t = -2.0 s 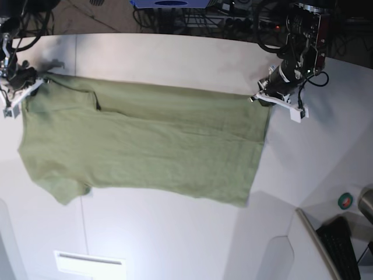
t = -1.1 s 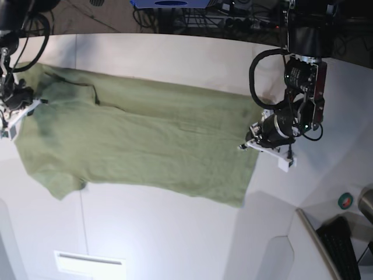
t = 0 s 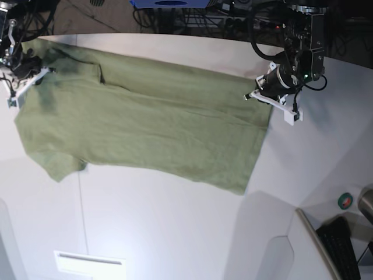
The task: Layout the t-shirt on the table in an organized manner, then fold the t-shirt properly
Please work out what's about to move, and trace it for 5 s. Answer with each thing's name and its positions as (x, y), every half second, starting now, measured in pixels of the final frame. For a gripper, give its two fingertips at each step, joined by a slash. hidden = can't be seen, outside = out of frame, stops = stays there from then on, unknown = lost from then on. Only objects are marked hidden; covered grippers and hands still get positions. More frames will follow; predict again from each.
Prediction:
green t-shirt: (139, 115) (139, 115) (141, 112) (143, 110) (145, 107) (145, 107) (153, 105) (153, 105) (153, 105) (153, 105) (150, 110)
robot's left gripper: (259, 99)/(259, 99) (260, 122)/(260, 122) (260, 97)/(260, 97) (268, 82)/(268, 82) (282, 91)/(282, 91) (267, 81)/(267, 81) (282, 93)/(282, 93) (286, 103)/(286, 103) (309, 97)/(308, 98) (324, 97)/(324, 97) (323, 96)/(323, 97)
robot's right gripper: (38, 83)/(38, 83) (31, 107)/(31, 107) (42, 95)/(42, 95) (49, 89)/(49, 89) (42, 98)/(42, 98) (36, 112)/(36, 112) (34, 125)/(34, 125) (32, 163)/(21, 160) (59, 169)/(39, 162) (66, 168)/(49, 165) (54, 171)/(54, 171)

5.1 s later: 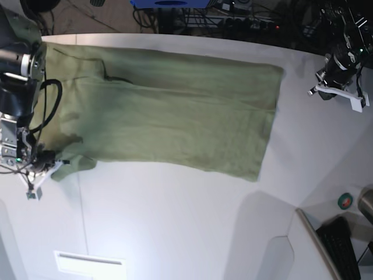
robot's left gripper: (323, 97)/(323, 97) (320, 93)/(320, 93) (316, 107)/(307, 112) (280, 151)/(256, 162) (276, 169)/(250, 178) (273, 171)/(247, 179) (273, 171)/(248, 179) (264, 172)/(250, 176) (257, 172)/(257, 172) (255, 161)/(255, 161) (265, 162)/(265, 162)
robot's right gripper: (51, 175)/(50, 174) (52, 167)/(51, 167) (50, 162)/(49, 162) (50, 159)/(49, 159) (50, 159)/(49, 159) (50, 159)/(49, 159) (50, 159)/(49, 159) (50, 159)/(49, 159) (50, 159)/(49, 159) (41, 172)/(41, 172) (42, 169)/(41, 169)

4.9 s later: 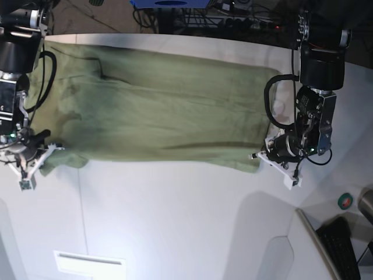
green t-shirt: (147, 108) (147, 109) (147, 110) (147, 110) (147, 110) (148, 110) (147, 110) (145, 109) (143, 107) (141, 100) (139, 96)
robot's left gripper: (263, 157)/(263, 157) (276, 166)/(255, 172) (278, 176)/(250, 188) (270, 177)/(240, 184) (257, 178)/(238, 181) (250, 176)/(249, 176) (261, 170)/(261, 170) (254, 160)/(253, 160) (256, 154)/(255, 155) (259, 140)/(258, 140) (262, 136)/(261, 136)
robot's right gripper: (41, 169)/(40, 169) (42, 169)/(42, 169) (43, 169)/(42, 169) (42, 174)/(41, 174) (42, 174)/(41, 174) (44, 168)/(43, 168) (46, 175)/(45, 175) (42, 176)/(41, 176) (38, 170)/(37, 171) (34, 156)/(33, 156) (29, 142)/(29, 142)

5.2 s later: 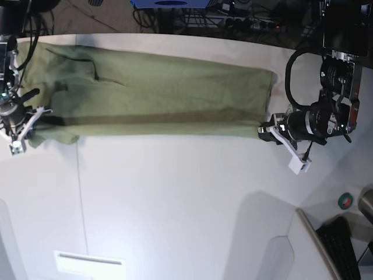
green t-shirt: (139, 95) (139, 91) (139, 86) (138, 83) (137, 83) (137, 83) (137, 82) (137, 82) (137, 82) (137, 83) (142, 90)
robot's left gripper: (261, 135)/(260, 136) (265, 126)/(264, 126) (266, 123)/(265, 123) (262, 112)/(261, 111) (261, 105)/(261, 105) (261, 101)/(260, 101) (261, 110)/(261, 110) (260, 110)/(260, 110) (277, 118)/(258, 118) (238, 121)/(238, 121) (240, 104)/(240, 104)
robot's right gripper: (29, 140)/(28, 140) (25, 121)/(24, 122) (22, 109)/(22, 109) (22, 102)/(21, 102) (22, 100)/(21, 100) (22, 99)/(21, 99) (25, 93)/(24, 93) (29, 85)/(28, 85) (33, 91)/(17, 92) (26, 96)/(26, 96) (38, 88)/(38, 88)

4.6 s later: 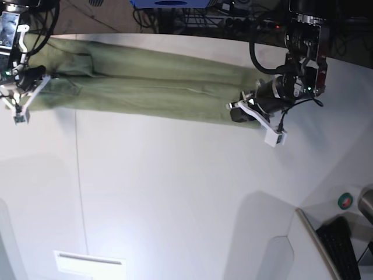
green t-shirt: (138, 83) (143, 92) (157, 107) (161, 104) (161, 104) (161, 104) (161, 104) (162, 104) (159, 104) (138, 102) (134, 102)
robot's left gripper: (233, 118)/(233, 118) (244, 104)/(244, 104) (267, 126)/(267, 126) (272, 145)/(272, 145) (329, 115)/(307, 131) (308, 112)/(284, 122) (286, 119)/(265, 125) (283, 120)/(281, 121) (263, 129)/(261, 128) (200, 123)/(197, 122) (176, 124)/(173, 124)
robot's right gripper: (31, 95)/(31, 95) (38, 93)/(38, 93) (59, 117)/(59, 117) (55, 126)/(55, 126) (50, 131)/(50, 131) stops

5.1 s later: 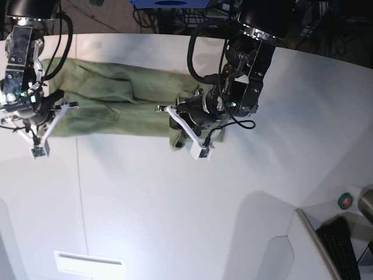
robot's left gripper: (174, 124)/(172, 124) (167, 121)/(165, 120) (167, 121)/(165, 120) (167, 120)/(165, 120) (174, 121)/(158, 119) (175, 133)/(146, 128) (154, 106)/(154, 106) (160, 121)/(160, 121) (200, 113)/(200, 113) (227, 119)/(227, 119) (295, 129)/(295, 129)
robot's right gripper: (50, 131)/(50, 131) (50, 131)/(50, 131) (50, 131)/(50, 131) (50, 131)/(50, 131) (50, 131)/(50, 131) (50, 131)/(50, 131) (53, 130)/(53, 130) (53, 130)/(53, 130) (53, 130)/(53, 130) (45, 133)/(40, 131) (45, 107)/(32, 97)

